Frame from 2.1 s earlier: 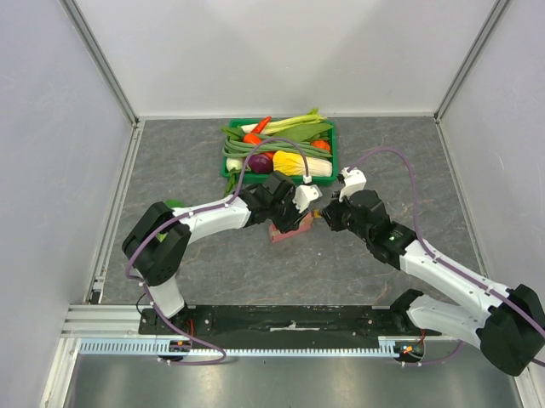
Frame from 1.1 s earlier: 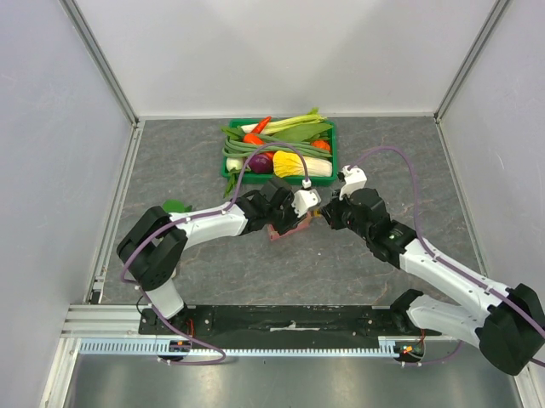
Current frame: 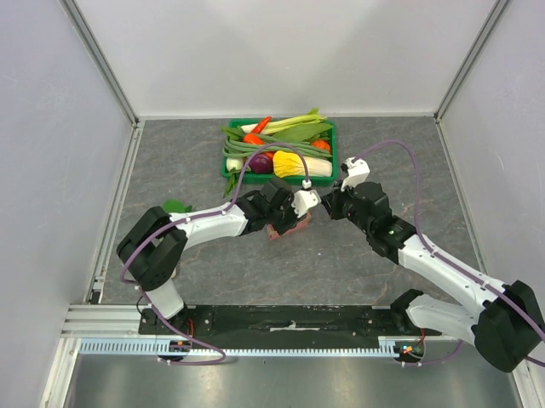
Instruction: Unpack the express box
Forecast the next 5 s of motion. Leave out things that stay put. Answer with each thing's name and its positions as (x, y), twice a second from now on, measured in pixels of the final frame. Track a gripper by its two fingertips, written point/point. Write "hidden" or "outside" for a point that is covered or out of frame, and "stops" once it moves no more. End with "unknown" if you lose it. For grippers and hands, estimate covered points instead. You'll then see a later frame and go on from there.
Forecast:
yellow utility knife: (328, 202) (325, 205) (325, 205) (325, 207) (326, 209) (331, 214) (336, 219) (336, 220) (327, 218) (318, 217) (303, 207)
robot's left gripper: (291, 221)/(294, 227) (291, 221)/(294, 227) (291, 221)/(294, 227) (291, 221)/(294, 227) (291, 220)/(294, 226) (291, 220)/(294, 226) (285, 219)/(293, 231) (278, 214)/(292, 234) (269, 180)/(291, 193) (268, 207)/(278, 211) (271, 237)/(276, 239)
robot's right gripper: (322, 197)/(323, 197) (318, 202)/(319, 202) (319, 202)/(320, 202) (318, 205)/(319, 204) (319, 207)/(319, 206) (320, 210)/(321, 210) (330, 214)/(331, 214) (329, 218)/(330, 217) (319, 216)/(320, 216) (311, 215)/(312, 215) (295, 206)/(296, 206)

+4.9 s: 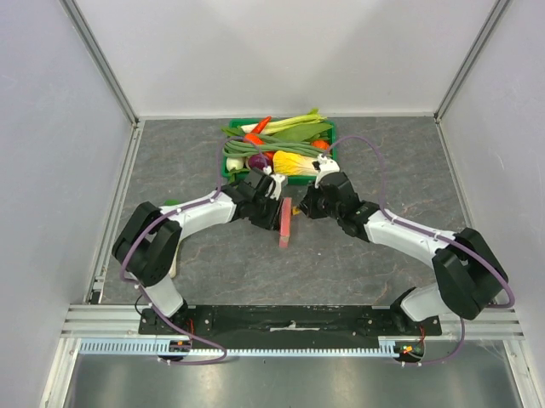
pink taped express box: (285, 222) (279, 229) (274, 229) (273, 225) (273, 226) (272, 232) (271, 237) (271, 237) (275, 244) stops
yellow utility knife: (307, 207) (293, 207) (304, 206) (296, 236) (303, 238) (307, 236) (311, 234) (321, 236) (324, 238) (334, 234) (329, 235)
robot's left gripper: (273, 226)/(278, 228) (271, 235)/(276, 236) (251, 195)/(274, 206) (280, 187)/(286, 189) (283, 212)/(283, 212) (280, 221)/(281, 221) (270, 201)/(281, 207) (269, 222)/(280, 232) (278, 240)/(282, 246) (282, 237)/(285, 243) (282, 237)/(284, 243)
robot's right gripper: (300, 205)/(301, 205) (284, 209)/(285, 209) (294, 196)/(295, 196) (286, 238)/(287, 238) (295, 235)/(296, 234) (297, 230)/(297, 230) (301, 229)/(302, 229) (314, 231)/(315, 231) (318, 232)/(318, 232) (327, 230)/(328, 229) (316, 230)/(317, 230)

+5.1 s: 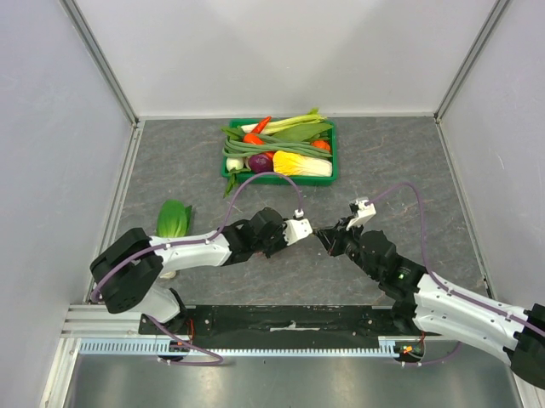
yellow utility knife: (328, 235) (326, 232) (326, 231) (325, 233) (324, 233) (324, 232) (323, 232) (322, 231) (321, 234) (322, 236) (336, 219)
robot's left gripper: (281, 237)/(284, 243) (281, 237)/(283, 244) (280, 237)/(283, 244) (280, 237)/(283, 244) (280, 238)/(283, 244) (280, 238)/(283, 244) (279, 237)/(281, 243) (278, 236)/(281, 242) (279, 237)/(281, 243) (277, 235)/(280, 241) (289, 210)/(301, 231)
robot's right gripper: (316, 229)/(316, 229) (315, 228)/(316, 228) (315, 227)/(316, 226) (313, 229)/(313, 229) (313, 228)/(314, 227) (311, 228)/(312, 228) (307, 228)/(308, 227) (307, 228)/(308, 228) (309, 231)/(309, 230) (315, 235)/(316, 234) (332, 210)/(333, 210)

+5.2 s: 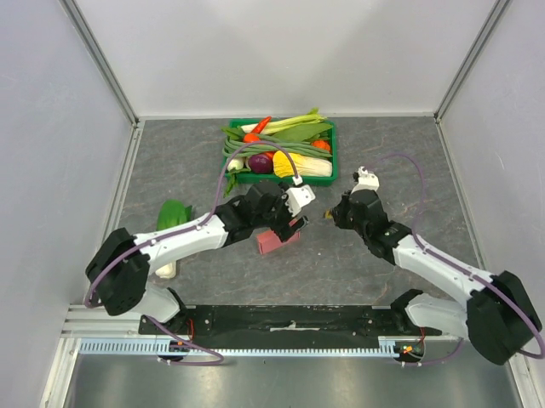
pink taped express box: (278, 237) (278, 236) (278, 236) (278, 236) (280, 238) (276, 240) (269, 239) (269, 241) (268, 242) stops
yellow utility knife: (340, 213) (338, 218) (336, 231) (336, 235) stops
robot's left gripper: (288, 206)/(300, 227) (264, 178)/(287, 197) (280, 222)/(281, 224) (264, 248)/(264, 248) (269, 233)/(269, 233) (266, 238)/(266, 238) (243, 236)/(243, 236) (245, 230)/(249, 229) (255, 237)/(255, 237) (253, 241)/(254, 240) (244, 245)/(246, 244)
robot's right gripper: (334, 211)/(334, 211) (331, 209)/(350, 215) (343, 189)/(362, 192) (275, 203)/(287, 199) (288, 230)/(294, 228) (282, 241)/(287, 239) (262, 227)/(270, 224) (270, 230)/(282, 226) (273, 237)/(285, 233) stops

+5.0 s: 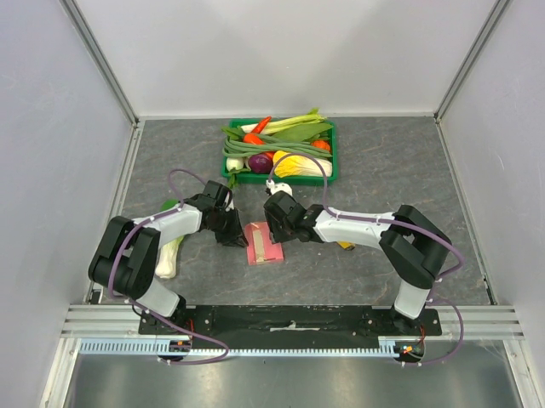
pink taped express box: (264, 243) (266, 242) (266, 240) (265, 238) (266, 237) (271, 239) (273, 242) (273, 242) (273, 242) (274, 236) (271, 235)
robot's left gripper: (244, 245)/(246, 244) (248, 245)/(253, 243) (250, 245)/(250, 245) (248, 236)/(248, 236) (250, 230)/(250, 230) (249, 229)/(249, 229) (247, 234)/(249, 233) (243, 240)/(248, 239) (243, 240)/(250, 238) (244, 242)/(254, 239) (255, 233)/(258, 231)
robot's right gripper: (272, 236)/(282, 233) (273, 235)/(281, 233) (274, 233)/(281, 231) (271, 222)/(290, 218) (256, 230)/(273, 224) (272, 240)/(283, 236) (269, 240)/(291, 231) (263, 243)/(287, 228) (268, 244)/(290, 231) (267, 237)/(288, 230) (262, 236)/(282, 232)

